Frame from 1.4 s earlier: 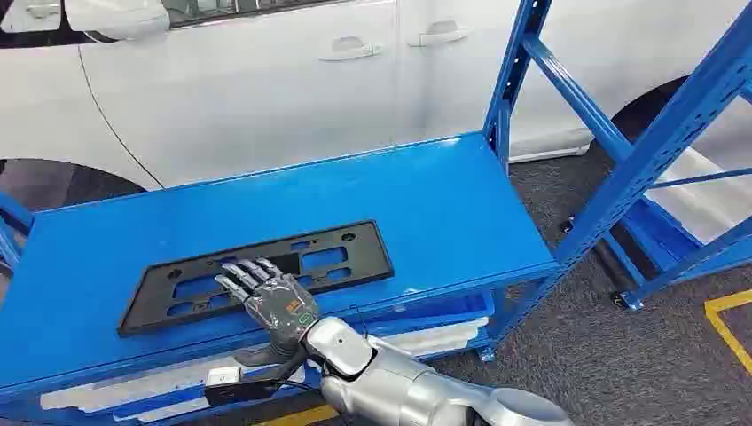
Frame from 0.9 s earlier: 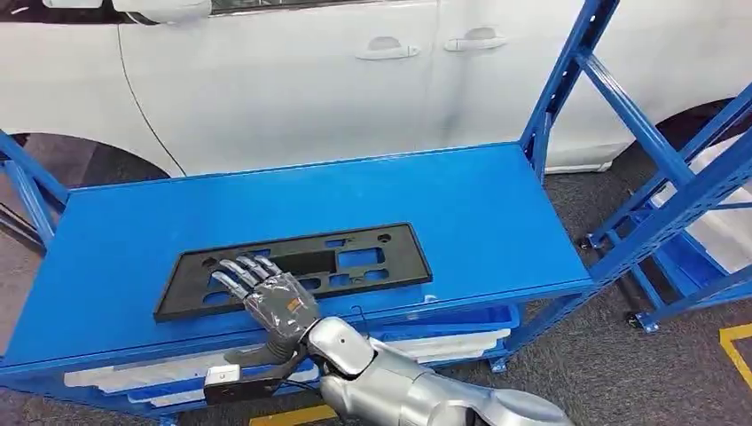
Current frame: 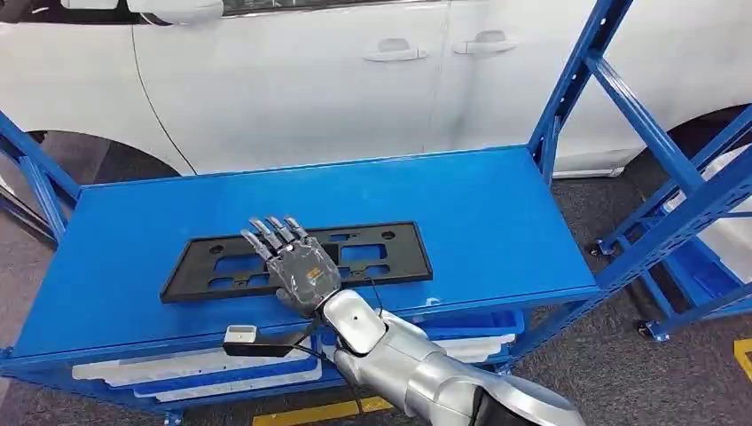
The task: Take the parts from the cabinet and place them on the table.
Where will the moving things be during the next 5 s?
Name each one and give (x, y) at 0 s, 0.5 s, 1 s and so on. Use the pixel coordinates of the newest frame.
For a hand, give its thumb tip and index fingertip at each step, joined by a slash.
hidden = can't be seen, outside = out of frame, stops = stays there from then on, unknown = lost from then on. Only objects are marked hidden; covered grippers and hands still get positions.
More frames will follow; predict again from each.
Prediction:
black license plate holder: (298, 260) (296, 260) (294, 260) (293, 260) (293, 260) (288, 258) (282, 256) (273, 252) (277, 252) (287, 254) (287, 256)
right robot hand: (277, 293)/(243, 232) (273, 301)/(233, 247) (269, 309)/(222, 263) (265, 318)/(214, 279) (263, 332)/(213, 294) (272, 324)/(234, 287) (277, 312)/(251, 271) (263, 294)/(244, 231) (251, 298)/(221, 230) (248, 311)/(201, 255) (255, 311)/(207, 269)

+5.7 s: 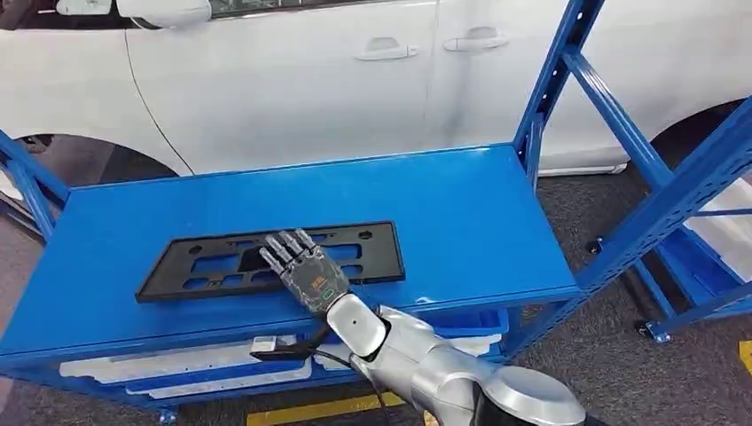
black license plate holder: (273, 260) (287, 258) (307, 251) (296, 241) (280, 77) (532, 124) (551, 197) (559, 211) (562, 194) (565, 177) (548, 162)
right robot hand: (290, 291)/(261, 251) (312, 276)/(293, 244) (325, 266)/(322, 249) (322, 259)/(317, 242) (282, 167)/(308, 151) (462, 221)/(423, 193) (462, 309)/(425, 277) (473, 322)/(435, 289) (479, 309)/(441, 277) (485, 296)/(447, 264) (484, 278)/(447, 249)

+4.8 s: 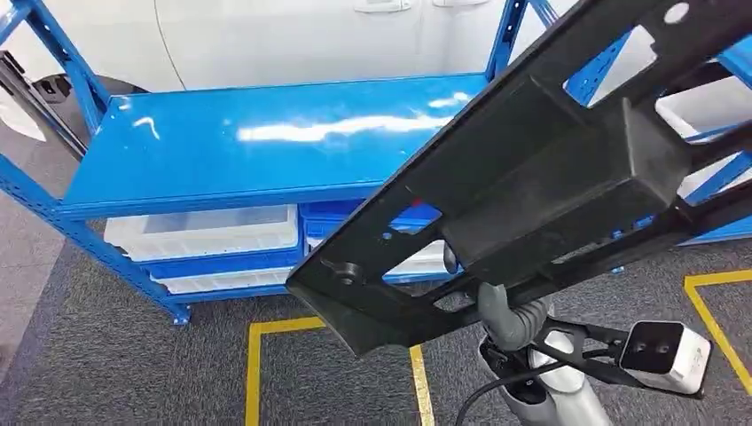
black license plate holder: (559, 165) (523, 165) (472, 193) (479, 216) (494, 227) (517, 221) (538, 215) (551, 208) (559, 215) (564, 225) (564, 236)
right robot hand: (489, 284)/(450, 254) (470, 278)/(442, 249) (432, 307)/(434, 274) (431, 337)/(433, 303) (436, 354)/(436, 319) (451, 351)/(447, 315) (467, 343)/(458, 308) (477, 334)/(466, 300) (486, 339)/(471, 306) (492, 347)/(475, 314) (493, 357)/(477, 323)

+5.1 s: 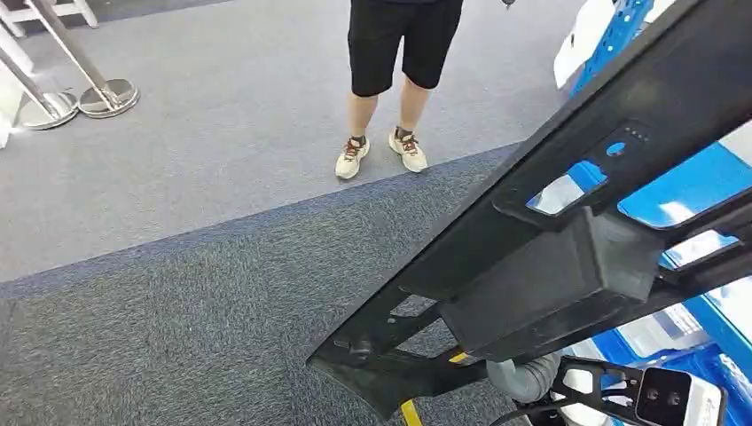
black license plate holder: (564, 238) (555, 213) (545, 190) (533, 169) (521, 158) (508, 181) (504, 189) (504, 186) (502, 181) (501, 177) (493, 175)
right robot hand: (493, 359)/(477, 325) (496, 322)/(471, 297) (493, 290)/(466, 272) (483, 263)/(460, 250) (472, 249)/(456, 237) (460, 284)/(456, 259) (455, 298)/(457, 268) (455, 294)/(456, 264) (454, 288)/(455, 258) (454, 281)/(454, 253) (449, 279)/(446, 251)

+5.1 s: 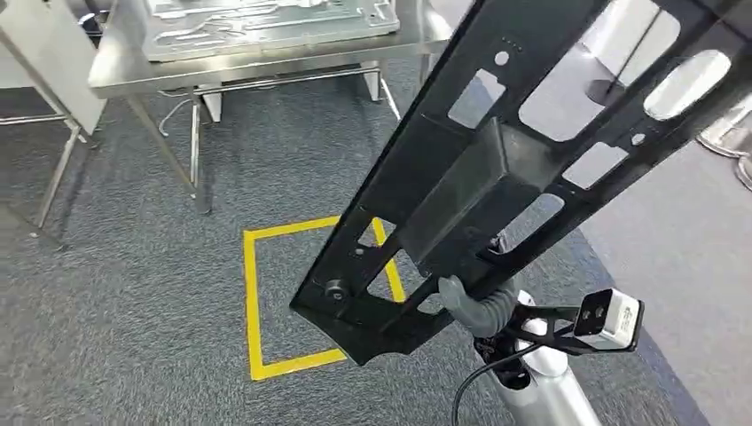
black license plate holder: (491, 174) (500, 161) (508, 160) (517, 167) (530, 167) (533, 165) (530, 166) (527, 165) (518, 167) (506, 171) (500, 178)
right robot hand: (448, 279)/(444, 251) (454, 266)/(434, 249) (460, 266)/(431, 251) (464, 273)/(434, 255) (472, 272)/(439, 253) (477, 268)/(444, 250) (474, 270)/(442, 252) (472, 268)/(441, 251) (465, 267)/(438, 253) (456, 268)/(436, 254) (451, 276)/(440, 254)

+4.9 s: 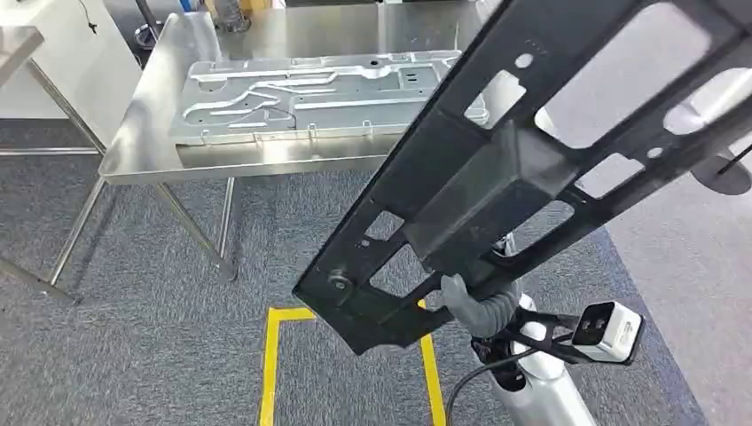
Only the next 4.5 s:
black license plate holder: (498, 179) (505, 177) (504, 183) (503, 188) (503, 185) (501, 154) (500, 124) (481, 114) (390, 187) (361, 204)
right robot hand: (450, 277)/(442, 253) (454, 272)/(435, 257) (452, 281)/(443, 258) (451, 288)/(447, 261) (456, 283)/(453, 256) (484, 241)/(485, 211) (512, 199)/(517, 166) (514, 172)/(521, 139) (414, 209)/(411, 187) (381, 215)/(373, 193)

